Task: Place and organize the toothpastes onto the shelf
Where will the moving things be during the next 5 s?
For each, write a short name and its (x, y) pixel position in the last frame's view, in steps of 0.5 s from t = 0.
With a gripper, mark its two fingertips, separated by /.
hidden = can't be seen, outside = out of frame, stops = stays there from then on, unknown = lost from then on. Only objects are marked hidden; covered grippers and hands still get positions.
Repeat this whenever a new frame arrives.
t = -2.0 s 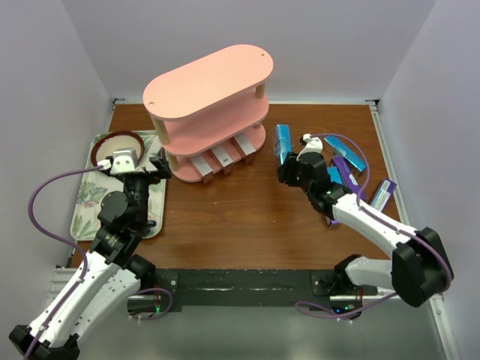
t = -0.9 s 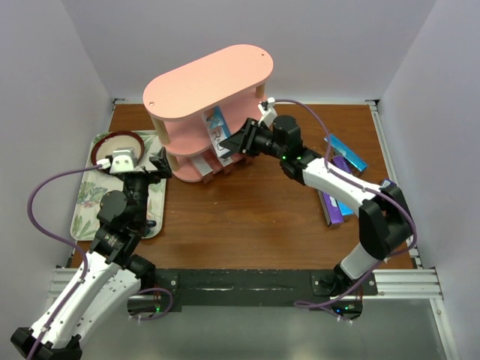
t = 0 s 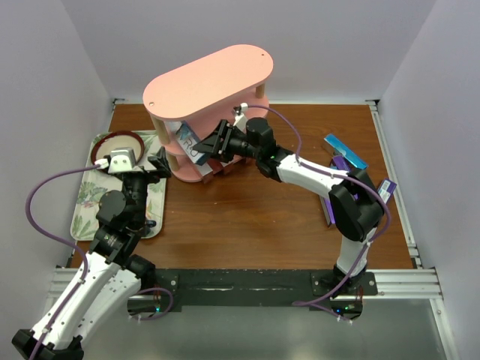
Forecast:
blue and silver toothpaste box: (339, 193) (339, 193) (339, 193) (339, 193) (339, 193) (339, 193) (339, 193) (339, 193) (338, 193) (325, 192) (323, 190)
purple toothpaste box: (329, 201) (329, 201) (329, 201) (329, 201) (329, 201) (329, 201) (329, 201) (329, 201) (328, 201) (311, 199) (308, 199)
robot's right gripper: (194, 148)/(202, 153) (195, 149)/(208, 156) (205, 155)/(223, 154) (199, 173)/(216, 167) (191, 169)/(207, 163) (195, 172)/(212, 165) (260, 170)/(283, 166) (308, 175)/(334, 180) (326, 184)/(347, 197) (311, 184)/(330, 195) (317, 185)/(337, 196)

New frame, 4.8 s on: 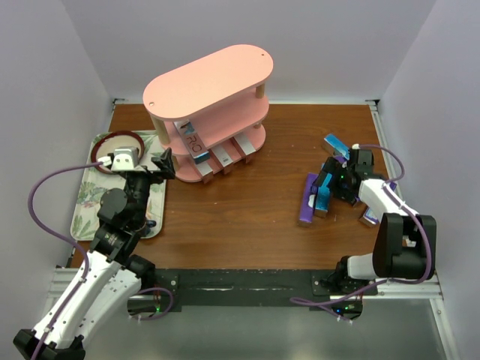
blue and silver toothpaste box: (323, 191) (323, 190) (323, 190) (323, 190) (327, 190) (330, 191) (330, 184) (317, 167) (282, 146) (262, 137) (255, 147)
robot's left gripper: (138, 148)/(169, 148) (139, 148)/(170, 148) (140, 148)/(170, 148) (140, 148)/(170, 148) (140, 148)/(170, 148) (141, 148)/(171, 148) (143, 148)/(173, 149) (153, 145)/(182, 151) (157, 144)/(186, 152) (168, 144)/(195, 155) (224, 164)/(239, 175)
robot's right gripper: (314, 184)/(334, 195) (321, 185)/(341, 196) (322, 185)/(342, 196) (319, 187)/(338, 197) (320, 187)/(338, 197) (318, 192)/(335, 201) (325, 190)/(335, 195) (316, 171)/(324, 175) (278, 154)/(283, 156) (259, 137)/(262, 140) (252, 153)/(254, 156)

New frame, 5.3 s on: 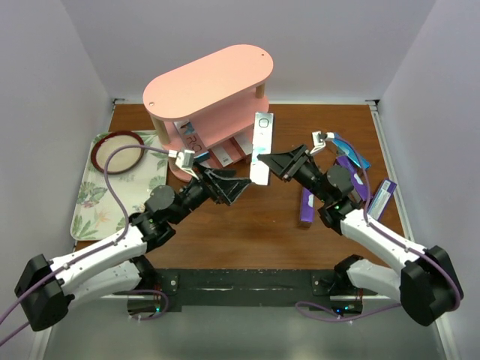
blue and silver toothpaste box: (262, 148) (266, 150) (268, 151) (266, 156) (259, 168) (254, 187) (252, 199) (254, 207) (256, 204) (254, 205) (256, 195)
robot's left gripper: (236, 171)/(249, 179) (253, 176)/(266, 182) (263, 176)/(270, 180) (264, 179)/(267, 180) (255, 188)/(259, 191) (238, 206)/(242, 211) (234, 216)/(236, 222) (232, 221)/(233, 228) (234, 217)/(235, 223) (231, 215)/(234, 223) (221, 185)/(234, 205)
robot's right gripper: (259, 155)/(260, 158) (264, 157)/(264, 159) (264, 158)/(264, 160) (264, 159)/(265, 162) (262, 164)/(269, 166) (272, 175)/(282, 170) (273, 188)/(280, 180) (273, 190)/(280, 182) (272, 194)/(275, 186) (271, 194)/(272, 189) (268, 190)/(270, 187)

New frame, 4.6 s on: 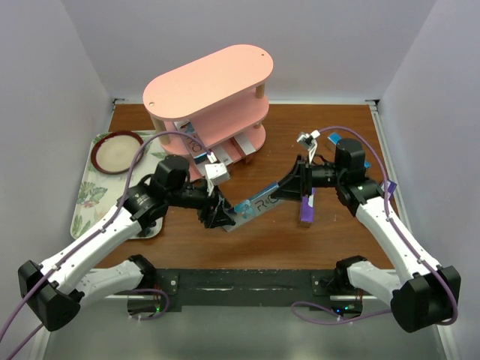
blue and silver toothpaste box: (253, 205) (257, 191) (263, 166) (264, 135) (243, 127) (226, 127) (217, 127) (215, 129) stops
robot's left gripper: (230, 206)/(235, 222) (215, 177)/(230, 197) (172, 150)/(200, 161) (137, 156)/(168, 157) (128, 159)/(158, 157) (126, 160)/(156, 157) (126, 159)/(156, 157) (128, 158)/(158, 157) (130, 157)/(160, 157) stops
robot's right gripper: (271, 195)/(272, 190) (268, 187)/(271, 185) (284, 153)/(288, 155) (296, 123)/(297, 128) (266, 122)/(268, 128) (242, 124)/(244, 130) (237, 125)/(240, 132) (225, 136)/(240, 146) (230, 139)/(252, 135) (226, 146)/(243, 132) (226, 146)/(238, 135)

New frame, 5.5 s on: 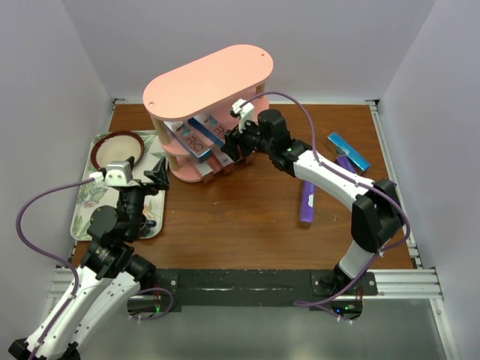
blue and silver toothpaste box: (349, 152) (349, 152) (349, 152) (349, 152) (349, 152) (348, 153) (337, 154) (325, 157) (309, 154) (314, 142) (304, 152)
purple toothpaste box: (353, 179) (353, 179) (353, 179) (353, 179) (352, 179) (351, 180) (345, 183) (336, 189) (323, 195) stops
robot's left gripper: (133, 156)/(163, 156) (133, 156)/(163, 156) (134, 156)/(164, 157) (138, 156)/(167, 157) (140, 155)/(170, 158) (145, 155)/(174, 158) (146, 155)/(175, 159) (146, 155)/(175, 158) (146, 155)/(175, 158) (151, 155)/(179, 160) (182, 157)/(205, 170)
robot's right gripper: (222, 149)/(234, 138) (235, 147)/(252, 134) (289, 132)/(313, 128) (336, 142)/(358, 149) (334, 139)/(357, 143) (324, 141)/(344, 139) (324, 147)/(334, 146) (307, 144)/(317, 143) (293, 136)/(301, 136) (306, 112)/(315, 115) (296, 121)/(302, 124)

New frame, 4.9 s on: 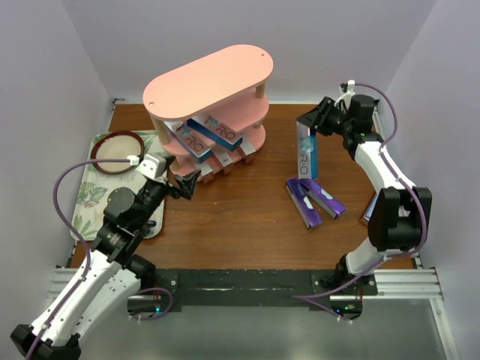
blue and silver toothpaste box: (307, 150) (279, 169) (266, 177) (258, 183) (255, 187) (248, 187) (241, 179) (237, 166) (234, 153) stops
robot's left gripper: (175, 157)/(200, 169) (221, 163)/(235, 180) (243, 167)/(256, 179) (257, 170)/(266, 179) (263, 177)/(267, 180) (259, 181)/(262, 184) (239, 167)/(244, 167) (240, 155)/(244, 151) (239, 149)/(242, 144) stops
robot's right gripper: (298, 119)/(305, 123) (269, 134)/(272, 136) (255, 140)/(256, 141) (247, 145)/(246, 146) (242, 149)/(241, 150) (237, 144)/(241, 145) (262, 151)/(277, 138) (254, 177)/(268, 158) (237, 191)/(254, 171) (242, 185)/(254, 173) (240, 183)/(255, 166)

